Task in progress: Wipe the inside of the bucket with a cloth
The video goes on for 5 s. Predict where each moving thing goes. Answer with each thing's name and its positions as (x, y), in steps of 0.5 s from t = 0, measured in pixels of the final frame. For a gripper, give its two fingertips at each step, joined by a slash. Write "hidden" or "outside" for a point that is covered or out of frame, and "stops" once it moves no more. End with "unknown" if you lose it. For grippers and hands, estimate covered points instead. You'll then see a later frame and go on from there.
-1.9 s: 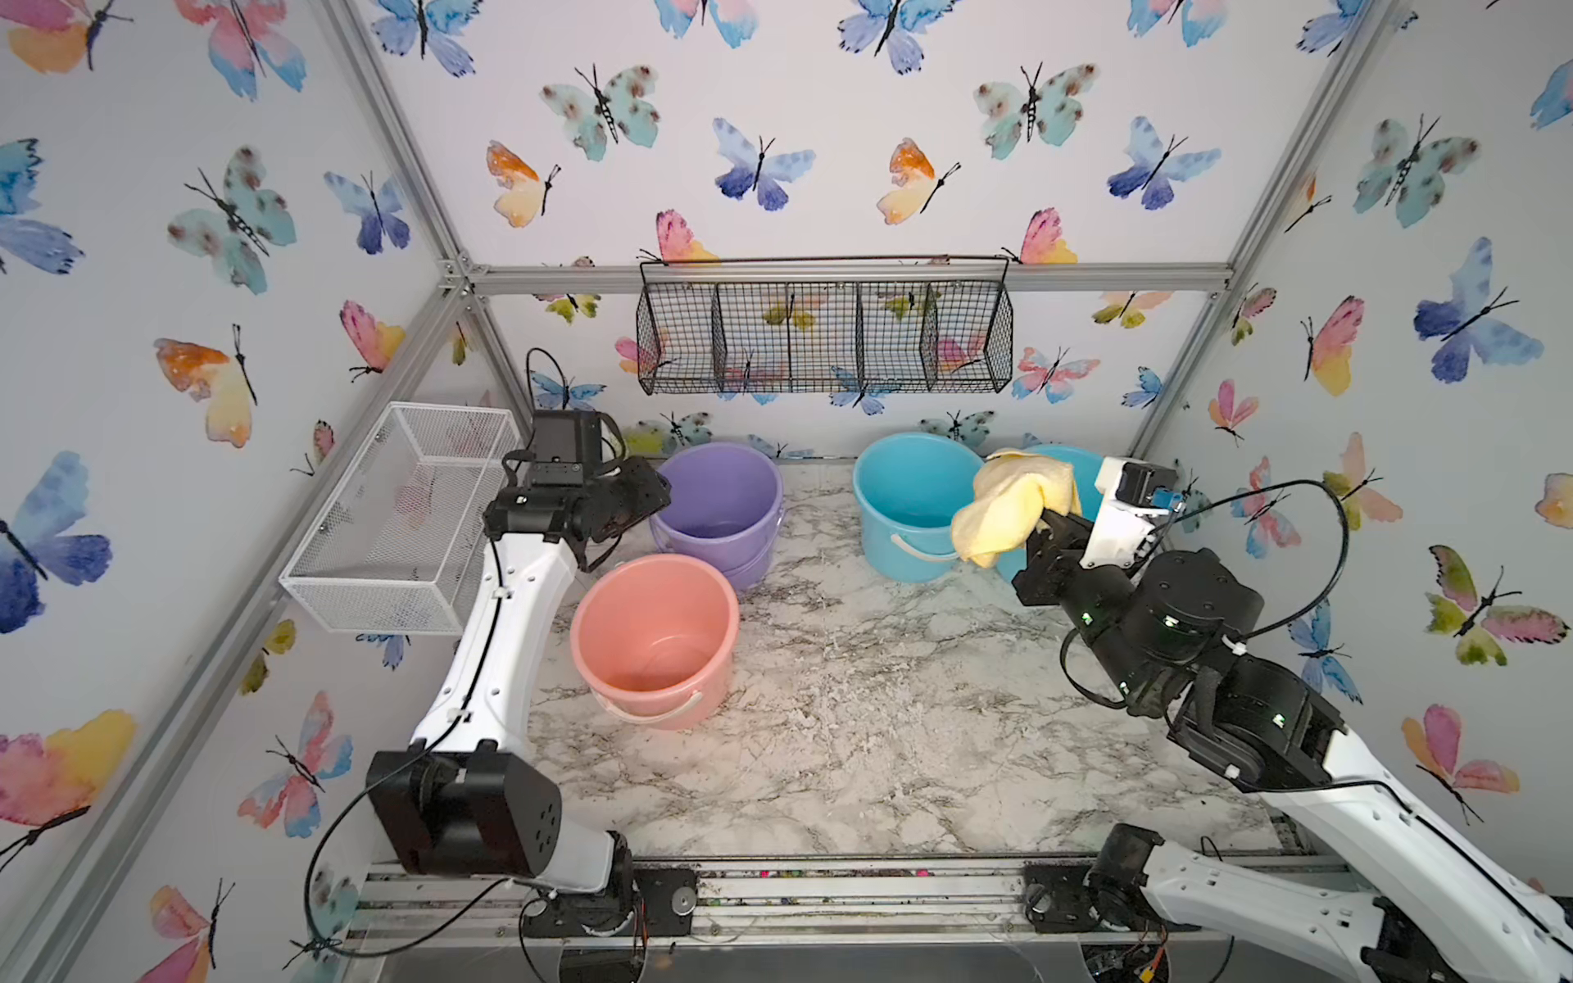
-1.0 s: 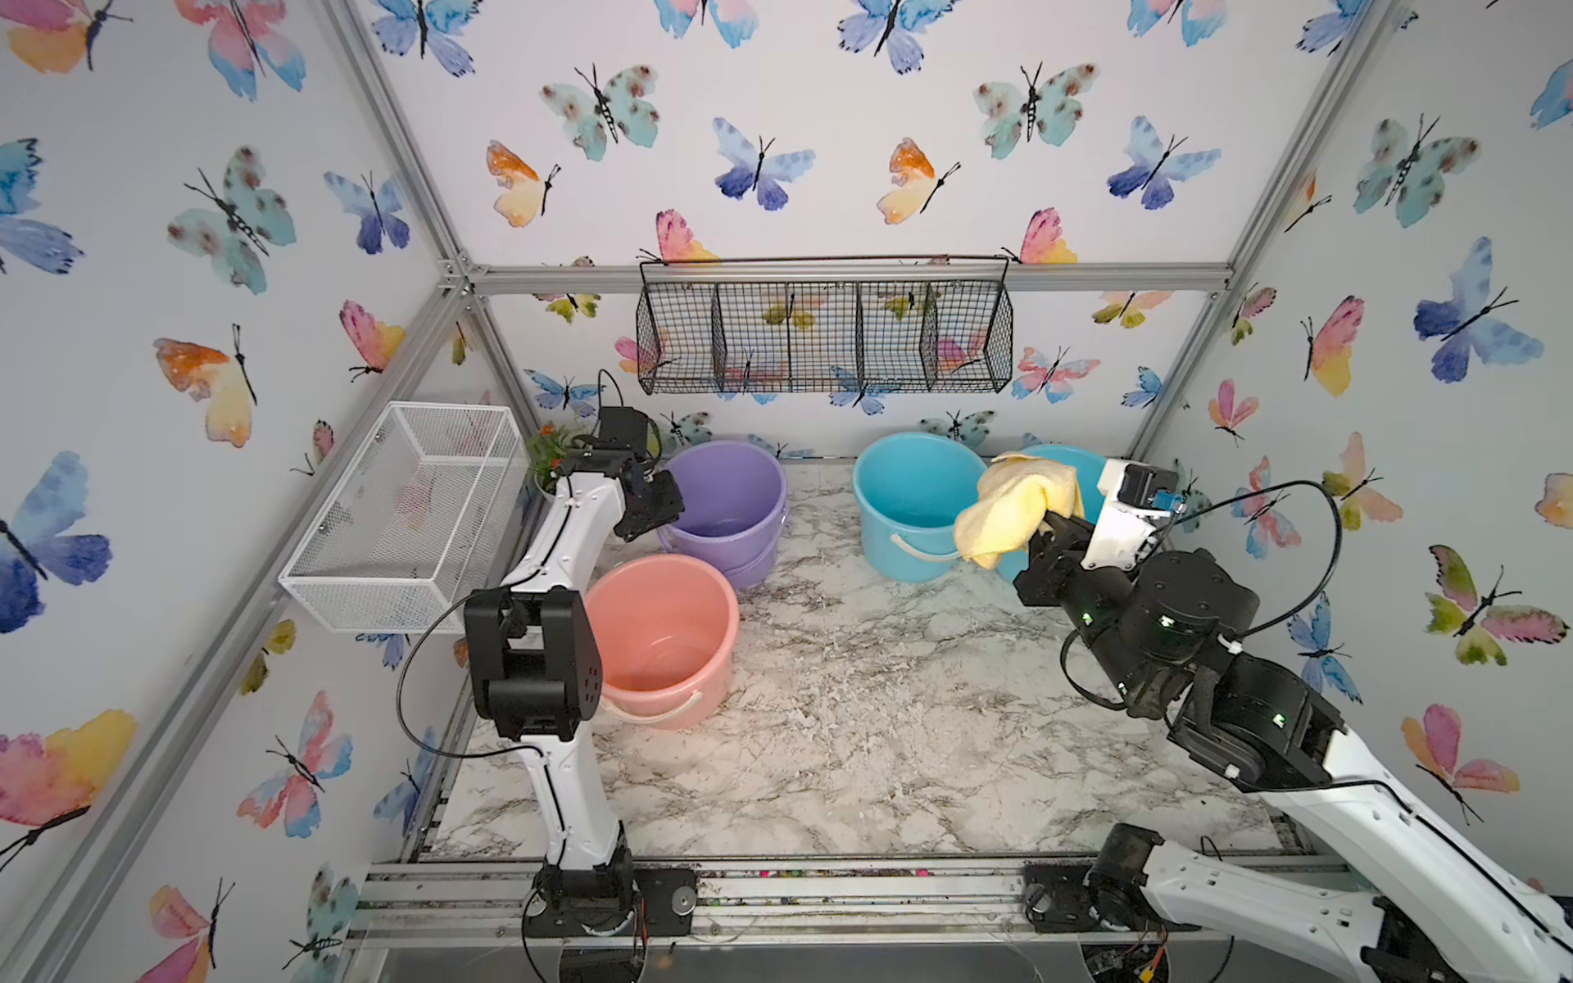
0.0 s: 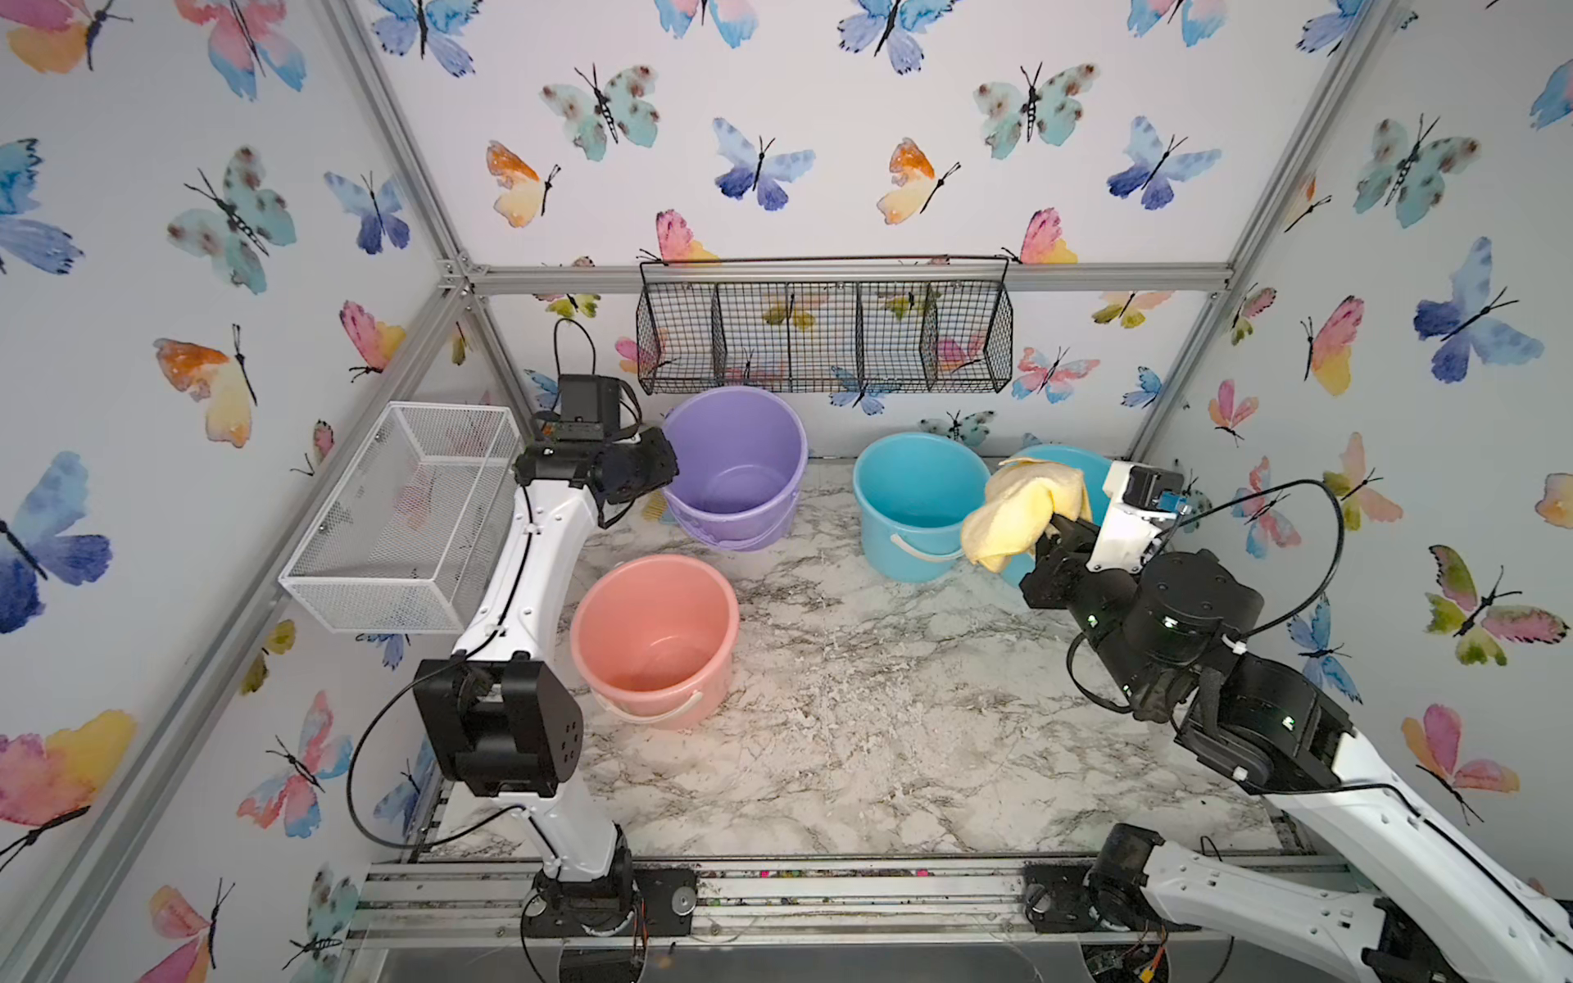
purple bucket: (732, 467) (850, 460) (917, 641) (900, 671) (901, 670) (903, 669) (903, 664) (901, 676) (905, 682) (902, 664) (910, 656)
yellow cloth: (1020, 511) (1032, 504) (1025, 501) (904, 607) (894, 637) (884, 667) (883, 687) (887, 704) (877, 703) (874, 681) (886, 677)
robot's left gripper: (667, 465)/(670, 464) (765, 443)/(768, 443) (842, 597)/(845, 598) (831, 636)/(834, 636) (840, 648)/(843, 649) (842, 646)/(845, 646) (837, 635)/(839, 635) (831, 641)/(834, 641) (836, 647)/(839, 648) (840, 630)/(843, 630) (844, 628)/(847, 629)
robot's right gripper: (1036, 509)/(1037, 509) (1047, 501)/(1048, 501) (1035, 495)/(1036, 495) (918, 600)/(919, 600) (893, 696)/(893, 696) (879, 717)/(879, 717) (887, 691)/(887, 691) (915, 719)/(915, 719) (860, 753)/(861, 753) (860, 676)/(861, 676) (914, 654)/(915, 653)

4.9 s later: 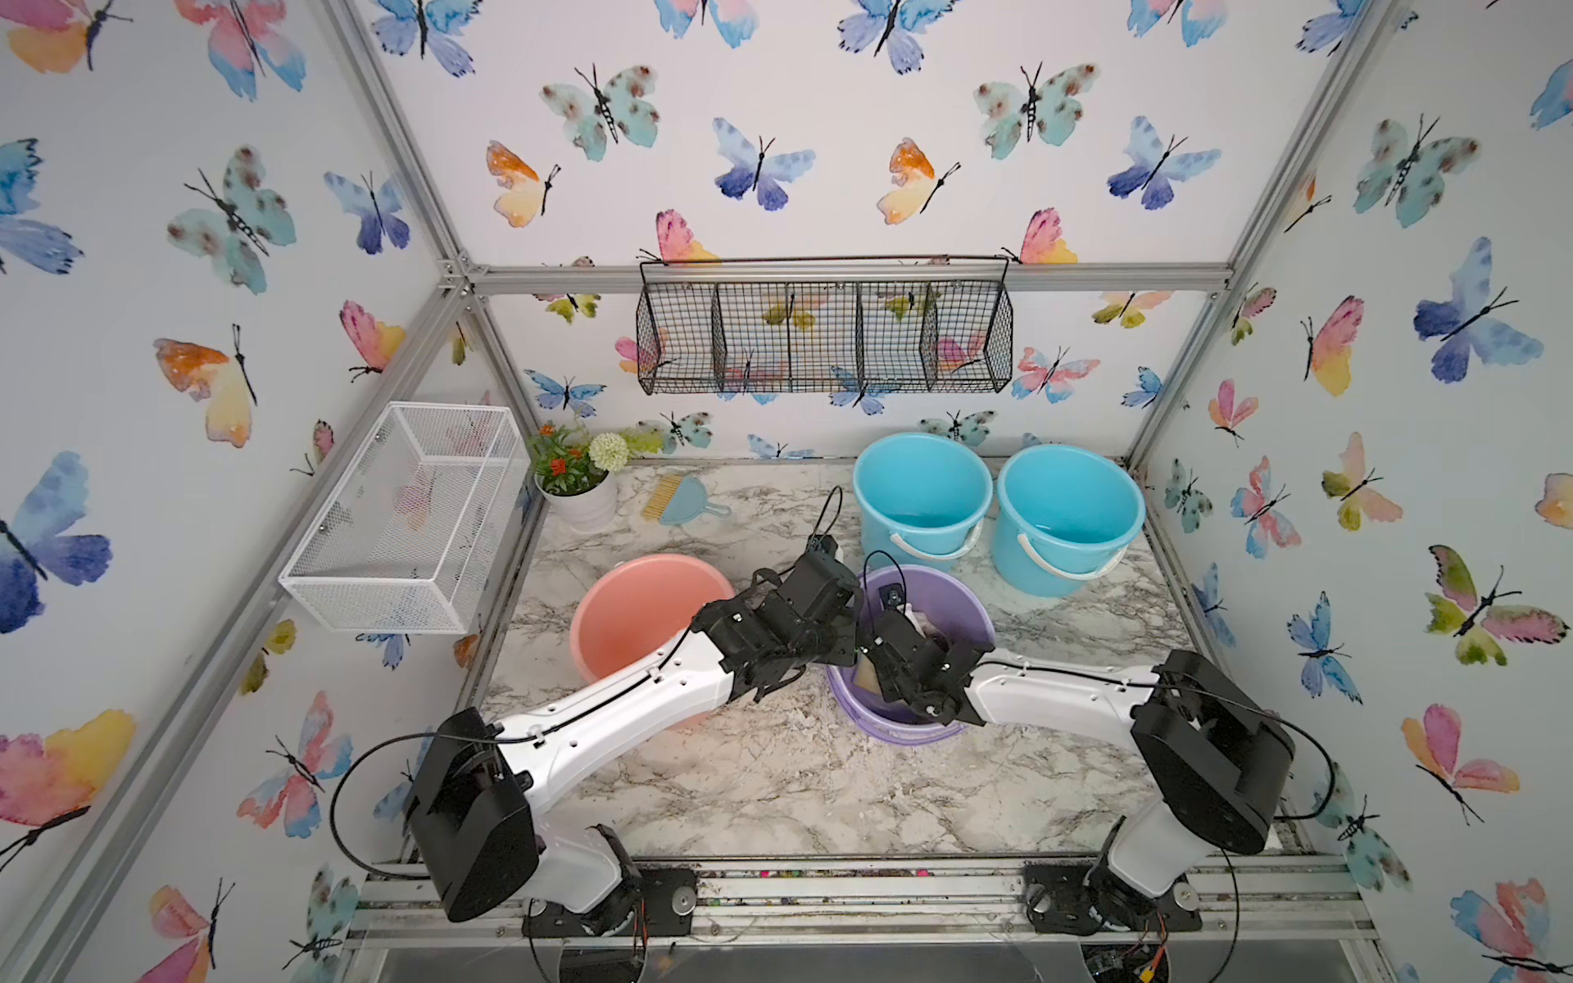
purple bucket: (912, 654) (902, 666) (904, 684) (895, 676) (897, 655) (893, 651) (897, 679) (897, 677) stops
yellow cloth: (882, 671) (900, 700) (883, 712) (858, 693) (872, 670) (907, 675) (889, 708) (878, 696) (868, 681) (880, 671) (904, 695)
robot's right gripper: (905, 652)/(906, 652) (926, 683)/(926, 682) (879, 749)/(880, 749) (846, 720)/(847, 720) (878, 654)/(878, 654) (913, 649)/(914, 648) (906, 721)/(907, 720) (864, 749)/(865, 749) (856, 691)/(856, 691) (886, 647)/(886, 646) (923, 666)/(924, 666)

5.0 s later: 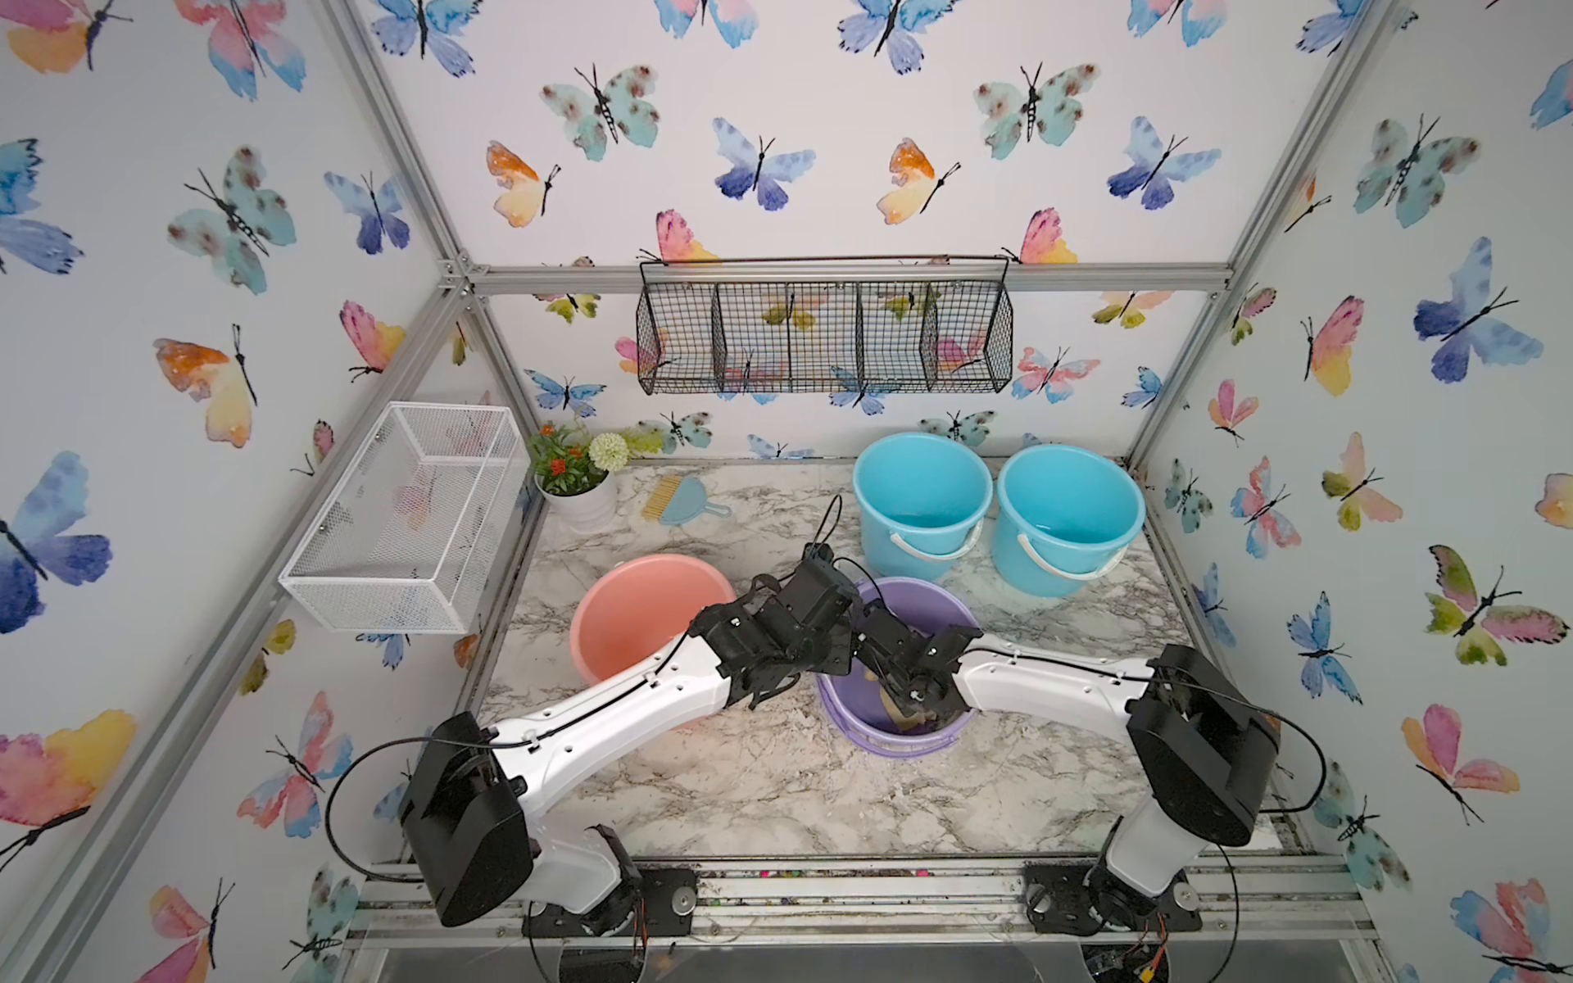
yellow cloth: (904, 695) (884, 704) (880, 695) (884, 671) (871, 688) (876, 677) (887, 658) (886, 660) (897, 703) (897, 708) (908, 684)
robot's right gripper: (923, 666)/(924, 666) (884, 729)/(885, 729) (853, 692)/(853, 692) (860, 641)/(861, 640) (848, 703)/(848, 703) (855, 712)/(856, 712) (865, 634)/(866, 634) (882, 638)/(882, 637) (888, 688)/(889, 687) (888, 703)/(888, 702) (917, 680)/(918, 679)

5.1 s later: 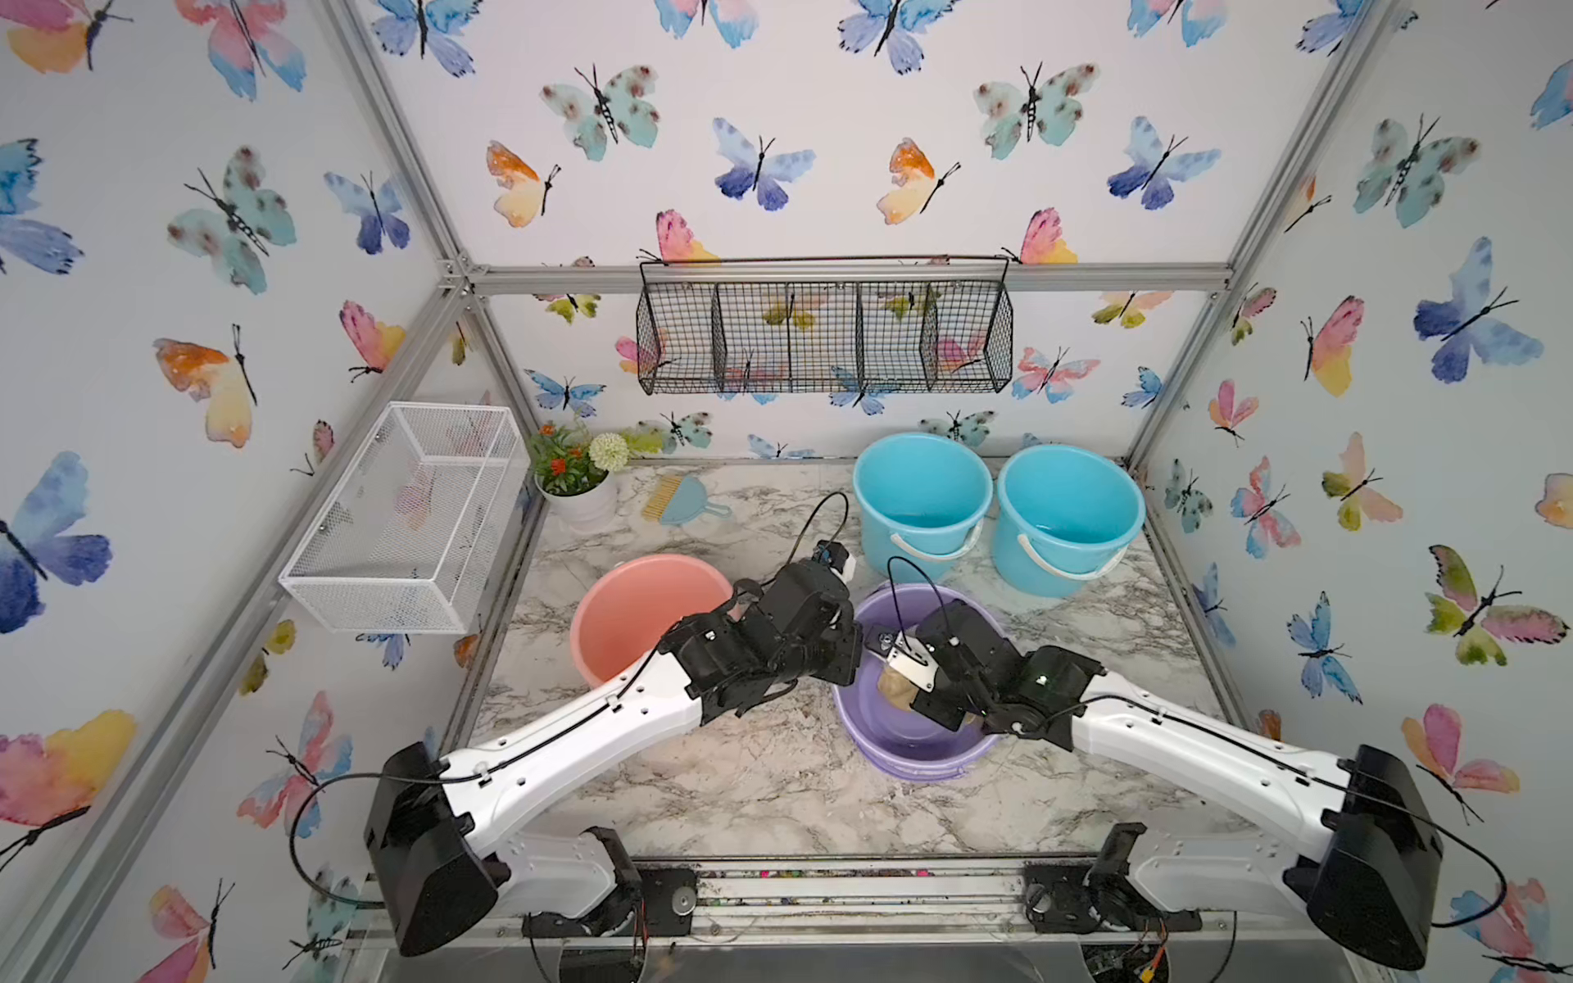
purple bucket: (922, 681) (913, 689) (909, 690) (896, 689) (889, 688) stops
yellow cloth: (909, 681) (901, 666) (911, 689) (905, 706) (895, 718) (883, 708) (878, 717) (872, 726) (868, 724) stops
robot's left gripper: (851, 635)/(854, 635) (844, 646)/(846, 647) (839, 648)/(842, 648) (826, 645)/(829, 645) (829, 640)/(832, 640) (824, 629)/(827, 629) (827, 633)/(830, 634) (825, 644)/(828, 644) (816, 633)/(818, 634) (813, 621)/(816, 622) (825, 631)/(827, 632)
robot's right gripper: (914, 671)/(915, 670) (915, 659)/(915, 658) (923, 674)/(924, 673) (919, 688)/(919, 688) (914, 709)/(914, 709) (896, 699)/(897, 698) (894, 717)/(895, 717) (891, 736)/(891, 736) (896, 715)/(896, 714) (900, 728)/(900, 728) (865, 745)/(866, 745)

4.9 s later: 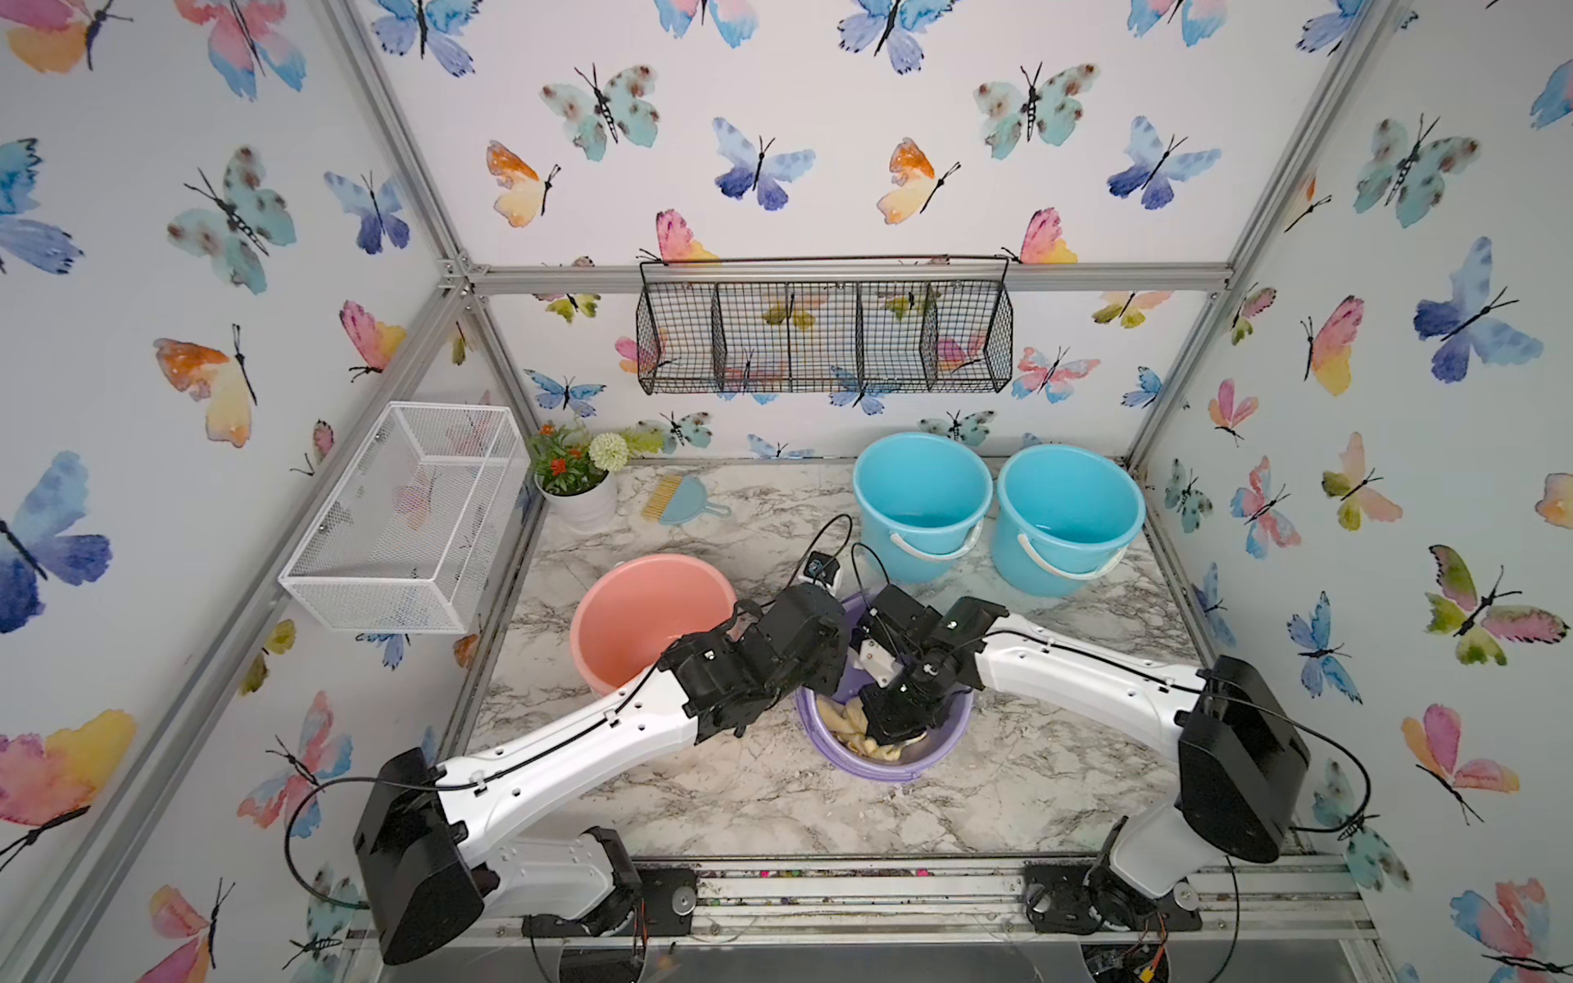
purple bucket: (882, 686) (877, 681) (887, 683) (889, 683) (883, 683) (875, 681) (885, 681) (885, 681) (893, 662) (899, 655) (901, 672)
yellow cloth: (863, 723) (848, 713) (863, 718) (859, 723) (847, 712) (838, 703) (858, 713) (855, 708) (861, 642) (888, 611) (888, 664)
robot's right gripper: (870, 745)/(871, 745) (856, 744)/(856, 743) (870, 739)/(871, 739) (861, 739)/(862, 739) (833, 739)/(834, 739) (835, 744)/(835, 744) (830, 712)/(830, 712) (823, 699)/(824, 699) (840, 636)/(841, 636) (886, 595)/(886, 595) (938, 697)/(939, 697)

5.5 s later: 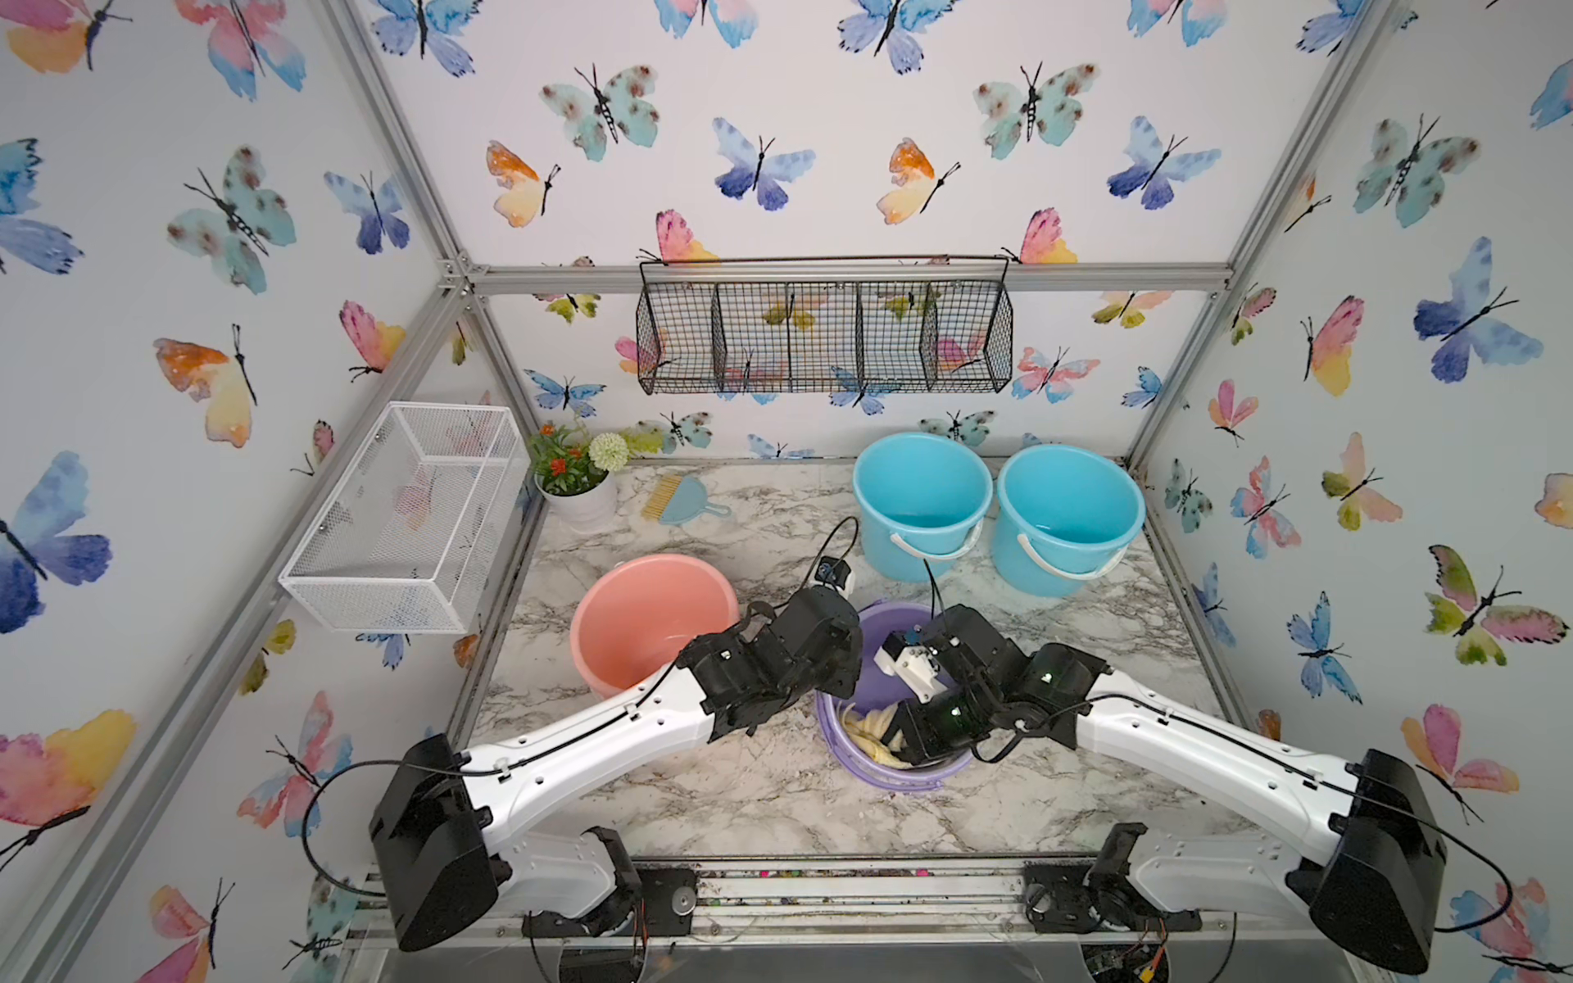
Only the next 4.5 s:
yellow cloth: (880, 735) (868, 686) (886, 640) (925, 663) (901, 736) (863, 716) (855, 696) (877, 672) (932, 661) (898, 715)
robot's right gripper: (880, 755)/(880, 755) (845, 677)/(845, 677) (867, 627)/(868, 627) (909, 659)/(909, 658) (917, 741)/(917, 741) (838, 735)/(839, 735) (834, 674)/(835, 673) (848, 641)/(848, 640) (904, 663)/(904, 663) (902, 727)/(903, 727)

